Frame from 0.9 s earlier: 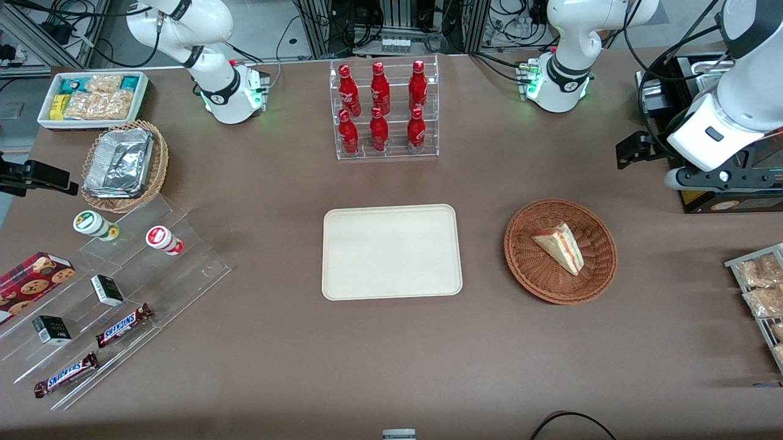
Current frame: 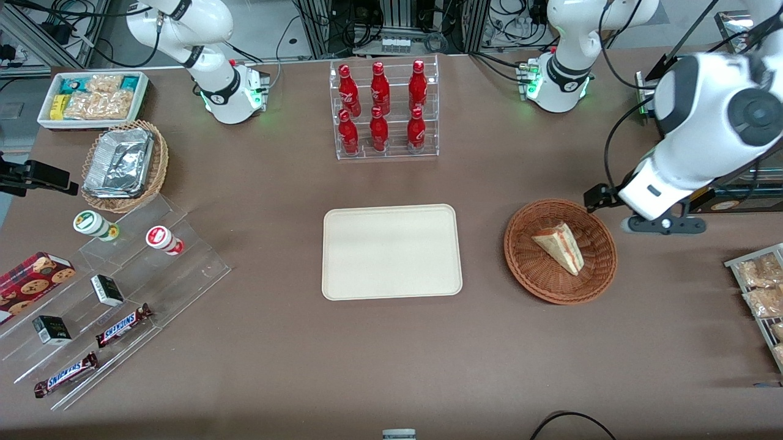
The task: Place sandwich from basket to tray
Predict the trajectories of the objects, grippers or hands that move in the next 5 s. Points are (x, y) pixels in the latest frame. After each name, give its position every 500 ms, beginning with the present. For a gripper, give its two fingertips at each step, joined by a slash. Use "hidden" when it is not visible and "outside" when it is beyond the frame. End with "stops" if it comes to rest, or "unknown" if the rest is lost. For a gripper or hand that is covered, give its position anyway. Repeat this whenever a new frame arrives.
wedge sandwich: (560, 247) (560, 247) (560, 247) (560, 247) (560, 247) (560, 247) (556, 249) (522, 255) (463, 261) (421, 256) (400, 253)
gripper: (590, 210)/(632, 211) (576, 227)/(611, 219) (575, 245)/(594, 220) (565, 247)/(581, 220) (559, 251)/(573, 224) (557, 248)/(567, 228) (560, 243)/(566, 235) (523, 243)/(529, 240) (462, 245)/(468, 244) (410, 240)/(416, 238) (393, 236)/(399, 234)

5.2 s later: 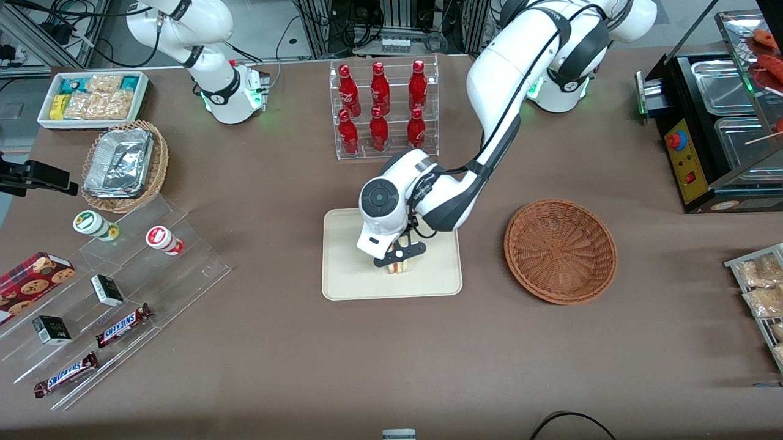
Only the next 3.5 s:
gripper: (393, 237)/(398, 235) (388, 241)/(400, 237) (376, 245)/(407, 234) (398, 244)/(436, 235) (460, 253)/(501, 249) (537, 238)/(581, 242) (589, 212)/(635, 214) (631, 187)/(681, 186)

